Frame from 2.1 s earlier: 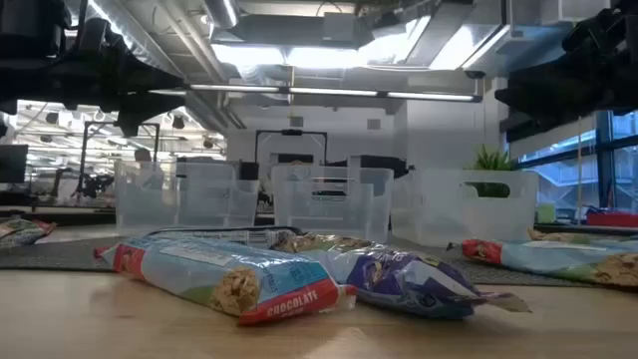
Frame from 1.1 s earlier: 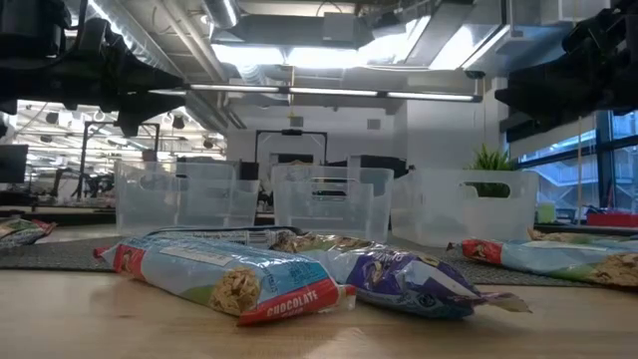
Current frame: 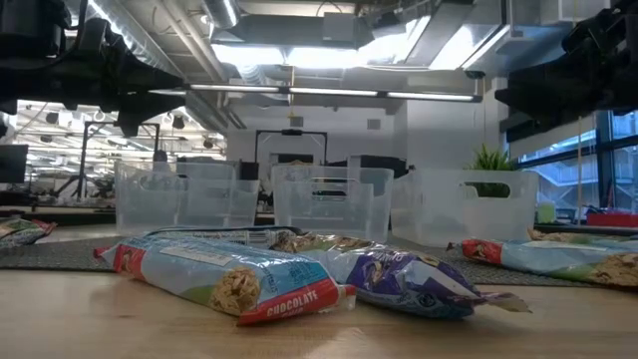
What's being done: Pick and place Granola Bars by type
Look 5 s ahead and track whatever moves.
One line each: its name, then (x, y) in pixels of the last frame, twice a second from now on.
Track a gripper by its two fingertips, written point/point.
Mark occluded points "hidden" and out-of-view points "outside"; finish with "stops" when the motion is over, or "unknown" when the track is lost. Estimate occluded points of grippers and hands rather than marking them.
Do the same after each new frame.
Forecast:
red-ended chocolate chip granola bar: hidden hidden hidden hidden hidden hidden hidden (626, 153) hidden hidden (358, 99)
robot's right gripper: (508, 80)/(495, 96) (508, 77)/(495, 98) (482, 64)/(482, 76) (576, 86)/(583, 101) outside outside outside outside outside outside/(392, 2) (336, 99)/(339, 103)

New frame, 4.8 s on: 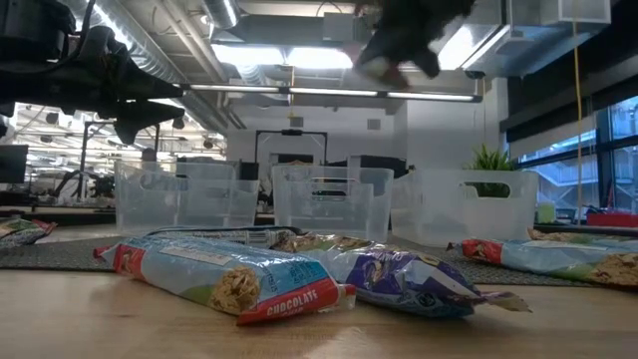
red-ended chocolate chip granola bar: (375, 66) (333, 149) (334, 183) (341, 222) stops
orange-ended granola bar: (596, 241) (596, 241) (596, 241) (596, 241) (596, 241) (596, 241) (597, 241) (600, 241) (597, 234) (564, 149) (488, 116)
robot's left gripper: (184, 111)/(182, 95) (184, 112)/(182, 95) (184, 112)/(182, 95) (184, 112)/(182, 94) (184, 111)/(182, 93) (184, 112)/(184, 96) (184, 112)/(184, 96) (184, 113)/(183, 97) (184, 113)/(183, 97) (185, 75)/(182, 58) (192, 42)/(186, 24)
robot's right gripper: (358, 66)/(361, 71) (320, 151)/(324, 153) (321, 184)/(325, 185) (328, 149)/(338, 154) (496, 85)/(505, 96) (586, 172)/(599, 182) (589, 218)/(615, 233) (600, 279)/(621, 277) (623, 268)/(631, 268) (560, 168)/(562, 170) (435, 78)/(439, 78)

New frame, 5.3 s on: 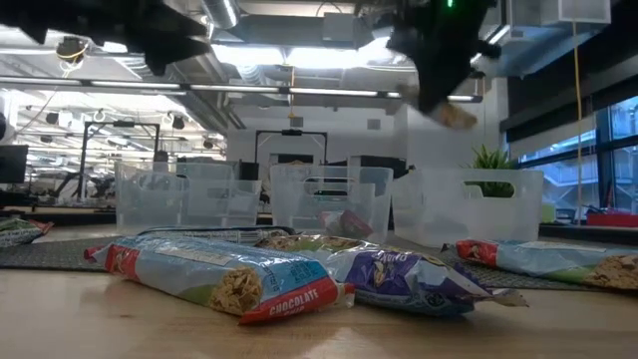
orange-ended granola bar: (437, 107) (441, 177) (442, 215) (441, 229) stops
dark-edged blue granola bar: (216, 238) (216, 238) (216, 238) (216, 238) (216, 238) (224, 204) (237, 146) (250, 88) (235, 98) (201, 153) (191, 185)
robot's left gripper: (213, 51)/(209, 37) (235, 79)/(233, 70) (250, 101)/(246, 93) (248, 128)/(247, 122) (233, 193)/(238, 195) (213, 239)/(220, 249) (217, 243)/(220, 246) (255, 112)/(259, 108) (215, 109)/(220, 108) (188, 175)/(194, 176) (189, 176)/(194, 177)
robot's right gripper: (424, 116)/(430, 115) (423, 183)/(430, 182) (432, 208)/(441, 206) (444, 166)/(450, 165) (471, 85)/(473, 93) (489, 83)/(490, 93) (490, 83)/(490, 92) (502, 66)/(498, 80) (492, 20)/(488, 44) (480, 18)/(477, 48) (496, 100)/(504, 127)

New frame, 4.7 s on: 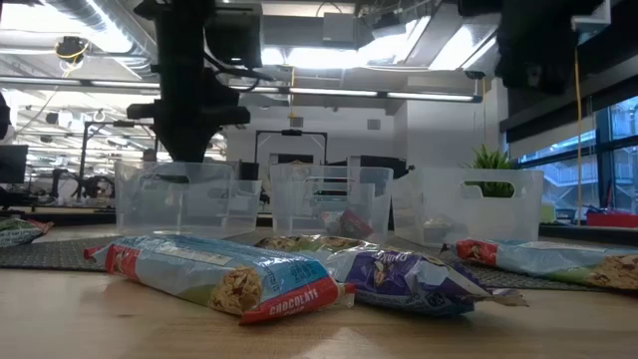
dark-edged blue granola bar: (187, 176) (193, 192) (198, 208) (201, 218) stops
red-ended chocolate chip granola bar: (557, 263) (557, 263) (557, 263) (557, 263) (557, 263) (562, 257) (548, 212) (441, 85) (379, 111) (345, 149) (342, 179)
robot's left gripper: (189, 176)/(194, 177) (195, 176)/(199, 177) (214, 176)/(222, 177) (214, 162)/(227, 162) (217, 145)/(229, 142) (217, 144)/(229, 142) (218, 133)/(226, 130) (220, 107)/(225, 97) (216, 78)/(220, 56) (259, 58)/(259, 28) (168, 93)/(171, 67)
robot's right gripper: (501, 46)/(500, 77) (496, 108)/(506, 134) (508, 153)/(527, 168) (496, 226)/(534, 230) (507, 272)/(540, 265) (523, 280)/(541, 276) (533, 221)/(540, 222) (393, 90)/(400, 96) (349, 113)/(354, 116) (330, 152)/(335, 154) (327, 184)/(331, 185)

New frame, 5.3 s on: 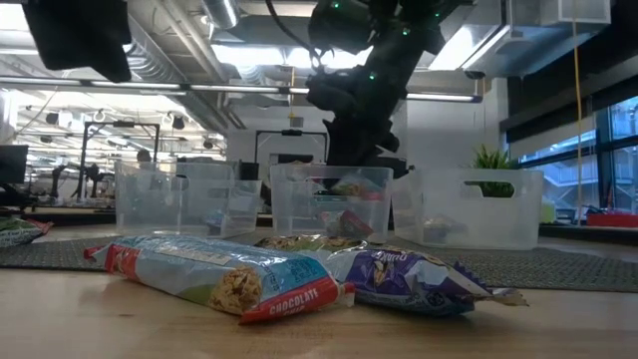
red-ended chocolate chip granola bar: (344, 185) (335, 204) (328, 218) stops
red-ended chocolate chip granola bar: (12, 232) (12, 232) (12, 232) (12, 232) (10, 232) (8, 232) (8, 227) (36, 202) (146, 178) (256, 153) (326, 157)
robot's left gripper: (126, 79)/(123, 45) (124, 79)/(123, 42) (8, 143)/(15, 132) outside outside outside outside (9, 179)/(8, 175) (269, 53)/(269, 48) (321, 84)/(323, 80) (330, 167)/(333, 166)
robot's right gripper: (327, 184)/(331, 185) (320, 181)/(328, 183) (318, 180)/(331, 184) (319, 180)/(331, 184) (319, 180)/(331, 184) (318, 174)/(331, 179) (324, 136)/(337, 145) (375, 96)/(381, 110) (401, 81)/(406, 100) (426, 57)/(438, 83) (419, 36)/(435, 67)

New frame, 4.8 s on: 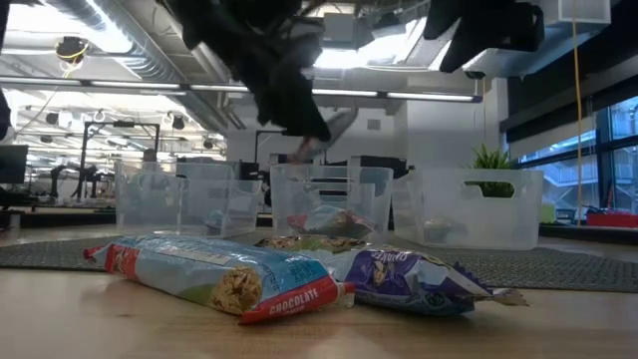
red-ended chocolate chip granola bar: (322, 138) (330, 176) (330, 177) (332, 184) (331, 195) stops
robot's left gripper: (325, 142)/(328, 140) (330, 183)/(334, 182) (331, 181)/(334, 180) (332, 181)/(336, 179) (318, 114)/(324, 101) (183, 61)/(192, 29) outside outside outside outside (182, 42)/(187, 31)
robot's right gripper: (432, 43)/(446, 73) (415, 37)/(432, 68) (422, 27)/(437, 62) (418, 13)/(434, 52) (448, 44)/(455, 73) (451, 41)/(443, 66) (449, 36)/(436, 60) (438, 43)/(426, 67) (440, 46)/(428, 70) (454, 60)/(439, 80) outside/(360, 5)

